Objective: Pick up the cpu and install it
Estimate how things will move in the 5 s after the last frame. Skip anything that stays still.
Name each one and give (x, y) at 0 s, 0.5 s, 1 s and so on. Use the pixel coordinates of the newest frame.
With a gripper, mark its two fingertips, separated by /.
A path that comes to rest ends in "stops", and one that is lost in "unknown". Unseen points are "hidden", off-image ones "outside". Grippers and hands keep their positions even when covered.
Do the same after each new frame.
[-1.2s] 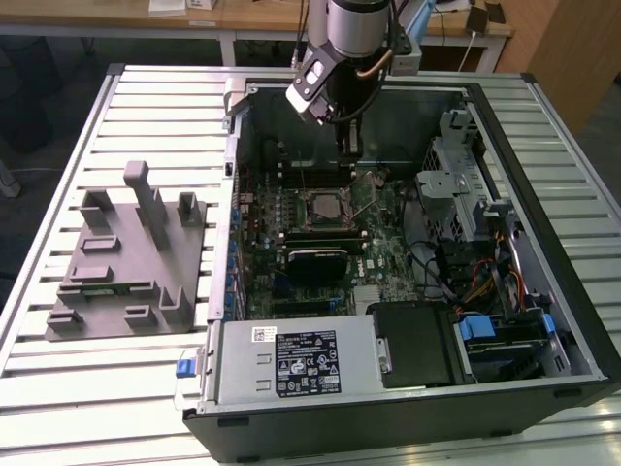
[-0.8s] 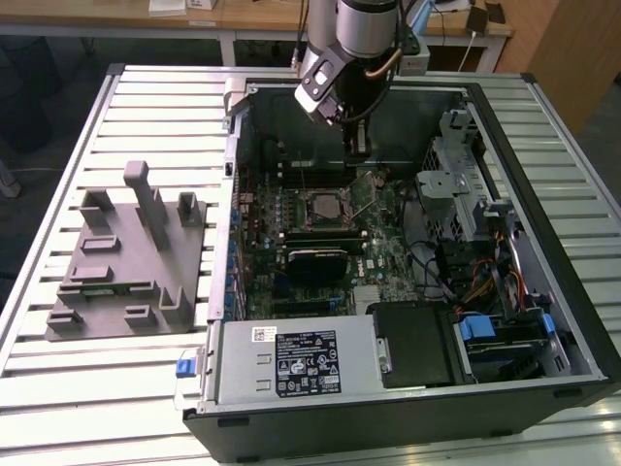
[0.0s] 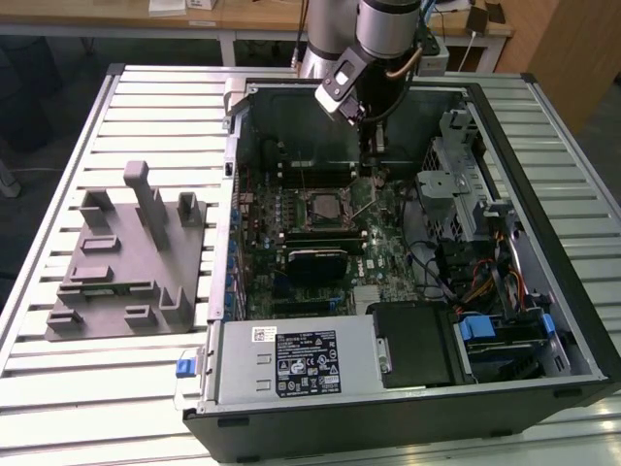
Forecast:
black robot gripper: (364, 166)/(368, 169) (371, 169)/(375, 172) (378, 172)/(382, 175) (386, 175)/(390, 178) (390, 178)/(394, 181) (389, 181)/(393, 184) (388, 184)/(392, 187) (387, 187)/(391, 190) (387, 187)/(391, 190) (386, 187)/(390, 190) (381, 188)/(385, 191)

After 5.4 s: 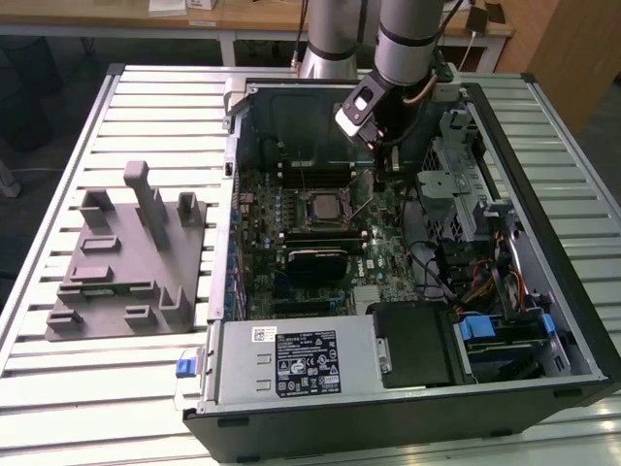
metal CPU socket retention frame: (360, 193) (356, 192) (352, 193) (345, 197) (338, 201) (332, 204) stops
black robot gripper: (377, 188)/(381, 191) (373, 188)/(377, 191) (368, 188)/(372, 191) (364, 188)/(367, 191) (359, 188)/(363, 191) (355, 188)/(359, 191) (351, 188)/(355, 191) (350, 189)/(353, 192) (348, 189)/(351, 192) (345, 190)/(349, 193) (340, 191)/(344, 194)

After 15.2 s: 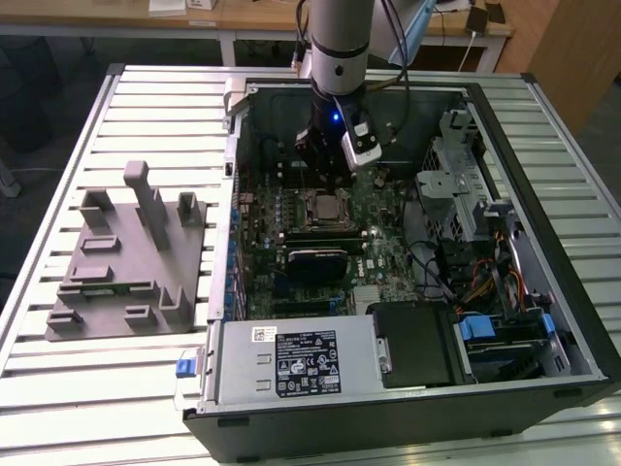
black robot gripper: (328, 195)/(332, 192) (328, 196)/(332, 193) (328, 197)/(332, 195) (328, 200)/(332, 197) (328, 201)/(332, 198) (328, 202)/(332, 199) (326, 202)/(330, 199) (323, 203)/(327, 200) (321, 204)/(325, 201) (319, 206)/(323, 203) (317, 207)/(321, 204)

